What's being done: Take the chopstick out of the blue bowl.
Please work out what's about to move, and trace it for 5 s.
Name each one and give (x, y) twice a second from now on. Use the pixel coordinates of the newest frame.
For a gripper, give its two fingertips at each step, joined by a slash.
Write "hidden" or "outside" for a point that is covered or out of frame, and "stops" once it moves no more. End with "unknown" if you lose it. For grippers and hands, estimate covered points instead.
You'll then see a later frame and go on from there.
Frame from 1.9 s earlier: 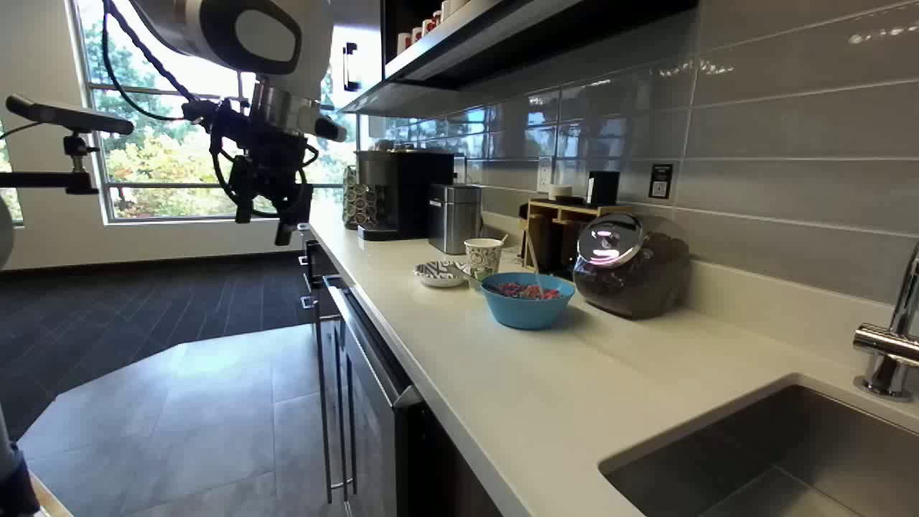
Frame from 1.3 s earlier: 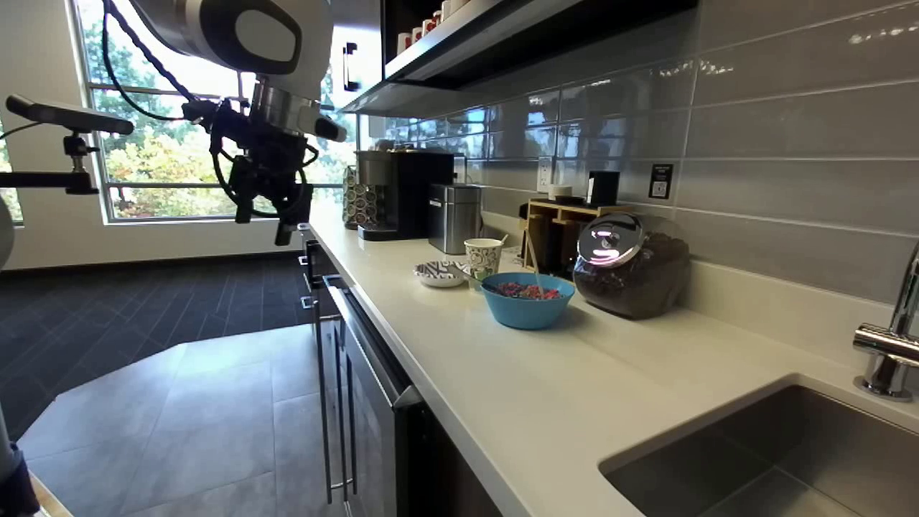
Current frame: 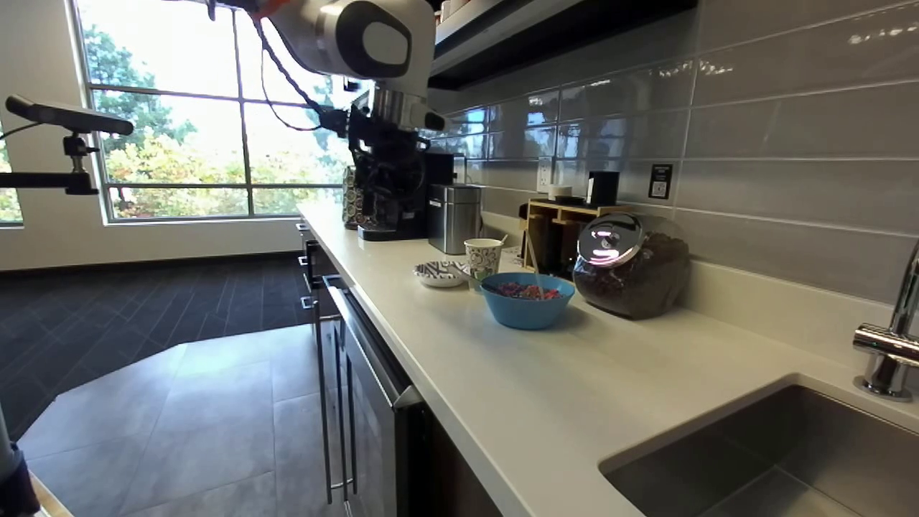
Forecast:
gripper: (401, 231)/(369, 217) (471, 231)/(437, 229) (496, 236)/(465, 239) (522, 234)/(489, 241) (554, 253)/(518, 260) (565, 268)/(526, 274) (554, 273)/(517, 277) (545, 281)/(530, 281) (544, 274)/(538, 274) (546, 271)/(538, 271) (555, 276)/(531, 274)

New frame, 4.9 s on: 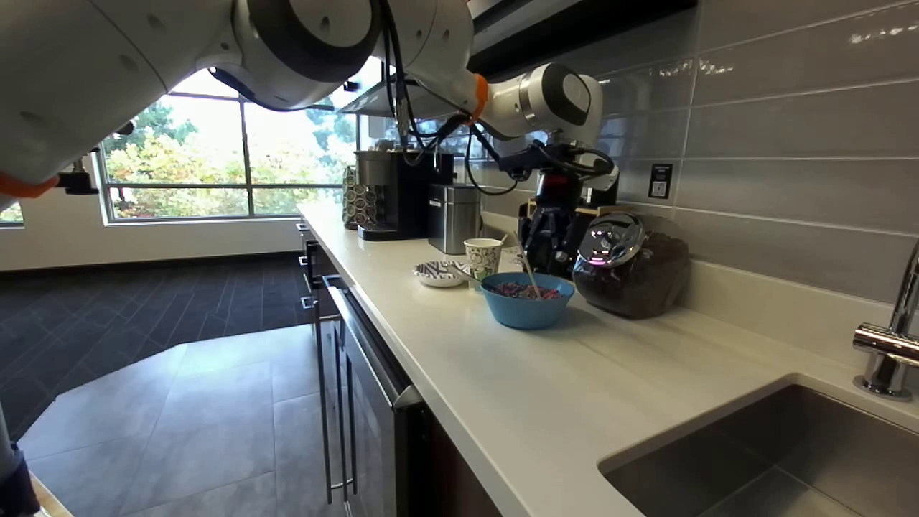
wooden chopstick: (528, 267) (528, 267) (528, 268) (526, 269) (527, 266) (527, 254) (542, 233) (557, 220) (557, 224) (551, 235) (573, 251)
gripper: (555, 275)/(531, 273) (553, 285)/(532, 281) (542, 285)/(527, 282) (533, 284)/(528, 283) (534, 281)/(531, 280) (531, 262)/(528, 262) (538, 235)/(535, 235) (568, 216)/(565, 215) (560, 230)/(558, 229) (557, 240)/(554, 240) (581, 255)/(578, 255)

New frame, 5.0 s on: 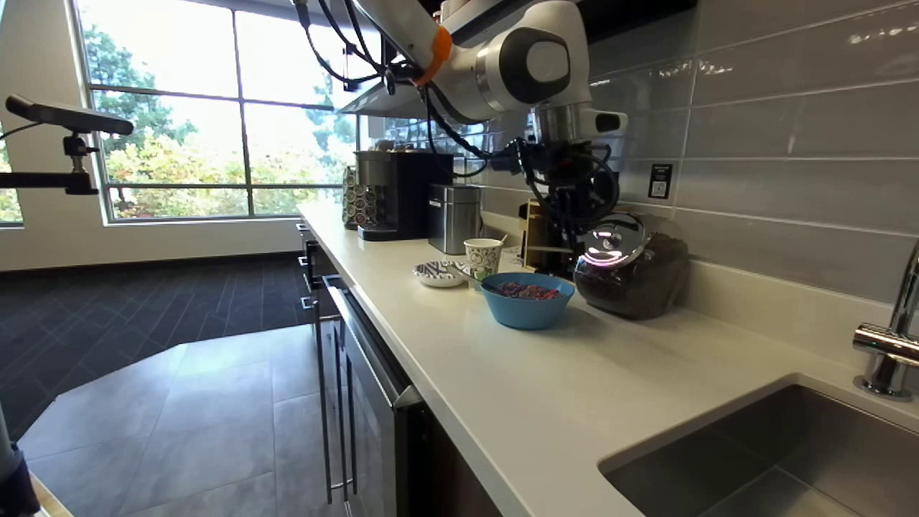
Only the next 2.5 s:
wooden chopstick: (573, 251) (576, 290) (580, 329) (577, 350) (569, 358) (569, 358)
gripper: (581, 255)/(578, 255) (595, 295)/(592, 294) (588, 333)/(585, 332) (586, 355)/(580, 353) (597, 342)/(566, 330) (578, 276)/(539, 266)

